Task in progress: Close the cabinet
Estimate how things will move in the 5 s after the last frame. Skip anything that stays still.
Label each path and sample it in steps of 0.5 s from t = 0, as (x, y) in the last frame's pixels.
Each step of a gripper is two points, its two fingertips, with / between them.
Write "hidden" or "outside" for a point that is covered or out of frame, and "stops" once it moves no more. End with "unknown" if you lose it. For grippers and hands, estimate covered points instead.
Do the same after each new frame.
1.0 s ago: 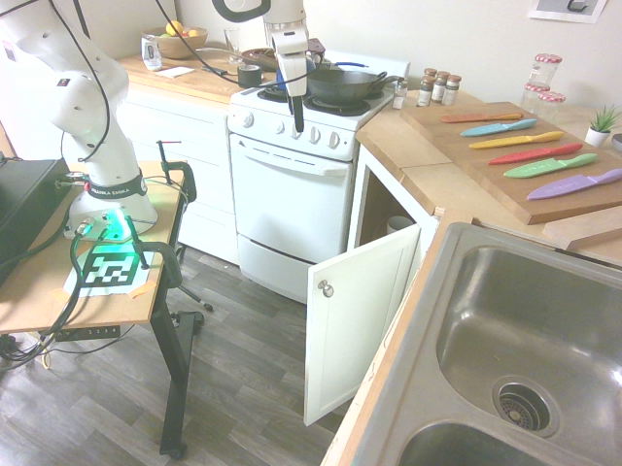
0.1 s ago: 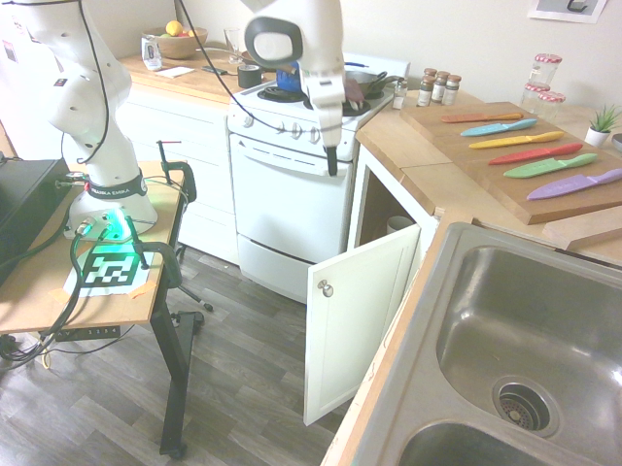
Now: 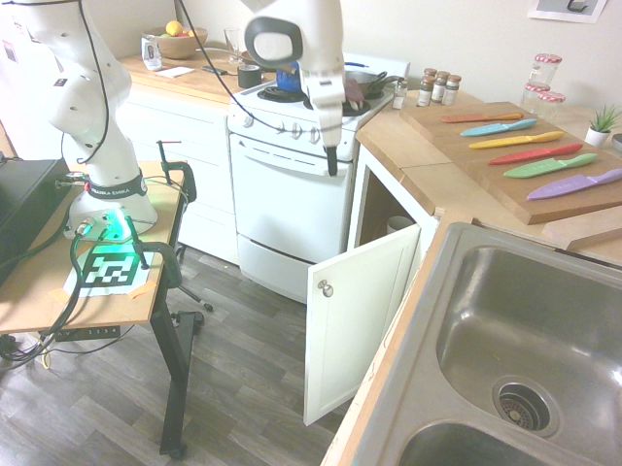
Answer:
white cabinet door: (357, 321) (357, 321) (357, 321) (357, 321) (357, 321) (357, 321) (357, 321) (357, 321) (352, 313) (350, 298) (356, 283)
gripper: (333, 173)/(330, 154) (364, 228)/(362, 203) (377, 279)/(375, 251) (364, 304)/(363, 274) (365, 302)/(363, 273) (365, 296)/(364, 275) (368, 289)/(366, 278) (359, 287)/(359, 287) (346, 268)/(346, 268) (339, 239)/(339, 239) (340, 214)/(340, 214)

